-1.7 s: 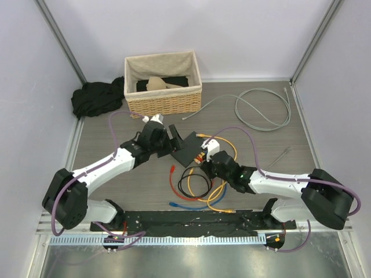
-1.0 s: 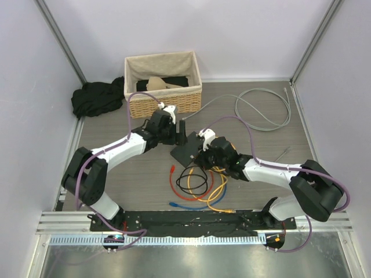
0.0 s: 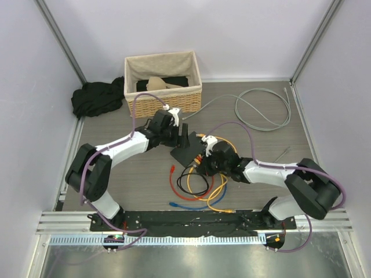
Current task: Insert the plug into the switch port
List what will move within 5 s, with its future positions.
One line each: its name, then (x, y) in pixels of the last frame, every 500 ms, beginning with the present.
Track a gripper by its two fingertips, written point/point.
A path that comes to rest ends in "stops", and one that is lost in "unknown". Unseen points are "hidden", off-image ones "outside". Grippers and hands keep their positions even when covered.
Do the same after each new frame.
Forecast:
black cable: (193, 181) (194, 182) (193, 180) (189, 172) (182, 183) (182, 187) (182, 187) (182, 187) (180, 190) stops
robot's left gripper: (175, 142)/(189, 144) (184, 167)/(193, 170) (186, 174)/(187, 174) (172, 159)/(172, 159) (131, 181)/(133, 180) (136, 170)/(151, 165) (178, 168)/(194, 171) (183, 174)/(191, 175) (170, 180)/(178, 180) (169, 179)/(180, 180) (167, 169)/(185, 169)
robot's right gripper: (198, 170)/(199, 170) (201, 168)/(201, 168) (203, 170)/(203, 170) (202, 163)/(202, 163) (199, 169)/(199, 169) (198, 167)/(198, 167) (201, 166)/(201, 166) (200, 168)/(200, 168) (199, 169)/(199, 169) stops

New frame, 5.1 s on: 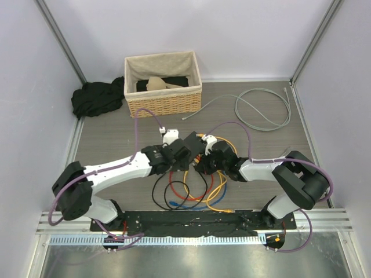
robot's left gripper: (165, 164)/(184, 163) (159, 138)/(177, 136) (172, 134)/(189, 136) (175, 140)/(190, 143) (177, 141)/(191, 143) (179, 143)/(192, 144) (180, 144)/(192, 145) stops

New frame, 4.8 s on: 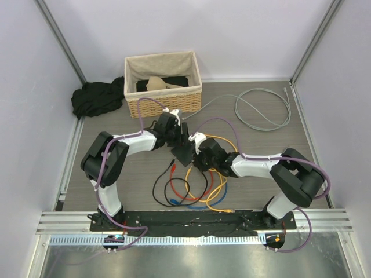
robot's right gripper: (196, 163)/(196, 163) (196, 162)/(196, 162) (194, 163)/(197, 161) (194, 161)/(200, 157) (199, 166)/(203, 163) (200, 165)/(205, 162) (200, 170)/(205, 167) (197, 167)/(201, 164) (199, 164)/(199, 164) stops

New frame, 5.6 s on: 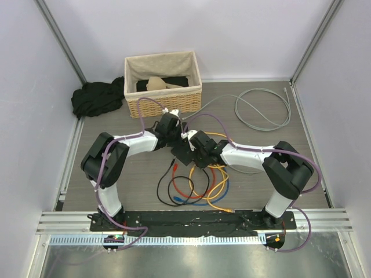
long coiled grey cable: (254, 109) (254, 109) (254, 109) (254, 109) (251, 114) (243, 137) (243, 148) (243, 148) (244, 148) (245, 148) (244, 154)
robot's left gripper: (180, 144)/(191, 143) (167, 140)/(184, 138) (128, 133)/(149, 132) (122, 146)/(144, 147) (126, 147)/(147, 147) (154, 143)/(170, 134) (168, 151)/(182, 139) (171, 157)/(183, 145) (177, 152)/(188, 141) (181, 150)/(188, 144) (185, 142)/(185, 141)
robot's right gripper: (199, 163)/(199, 163) (190, 155)/(201, 148) (215, 110)/(234, 105) (229, 96)/(246, 91) (233, 108)/(233, 108) (223, 139)/(223, 139) (223, 158)/(224, 158) (224, 158)/(225, 157) (224, 159)/(225, 159) (224, 160)/(225, 159) (222, 162)/(223, 161)

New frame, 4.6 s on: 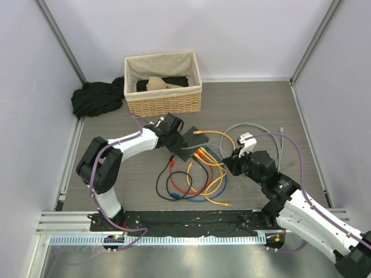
long coiled grey cable: (245, 148) (244, 156) (244, 162) (245, 162) stops
robot's left gripper: (182, 150)/(187, 146) (186, 139)/(187, 139) (194, 146)/(194, 146) (201, 149)/(201, 149) (202, 148)/(202, 148) (203, 153)/(203, 153) (180, 138)/(193, 137) (197, 141)/(204, 140) (203, 141)/(204, 141) (197, 143)/(198, 142) (185, 144)/(187, 143)
robot's right gripper: (224, 160)/(225, 159) (219, 163)/(224, 161) (206, 148)/(217, 144) (198, 144)/(204, 144) (198, 143)/(203, 142) (200, 144)/(201, 144) (200, 149)/(200, 149) (198, 150)/(198, 150) (200, 150)/(200, 150) (201, 151)/(206, 150) (196, 159)/(207, 152)

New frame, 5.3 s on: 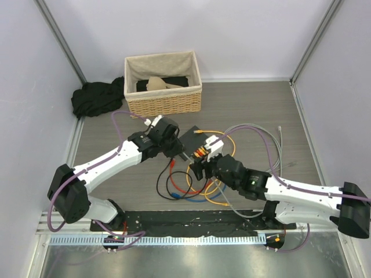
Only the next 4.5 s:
robot's left gripper: (183, 150)/(185, 149) (183, 152)/(185, 151) (181, 153)/(183, 151) (162, 144)/(176, 134) (183, 142)/(190, 135) (191, 143)/(195, 139) (194, 142)/(195, 141) (189, 143)/(190, 142) (183, 147)/(184, 146) (182, 148)/(183, 147)
robot's right gripper: (191, 164)/(203, 156) (185, 161)/(195, 153) (184, 158)/(185, 157) (191, 153)/(192, 152) (192, 156)/(193, 156) (192, 155)/(193, 155) (192, 154)/(192, 154) (190, 154)/(196, 153) (188, 152)/(196, 146) (184, 157)/(191, 152)

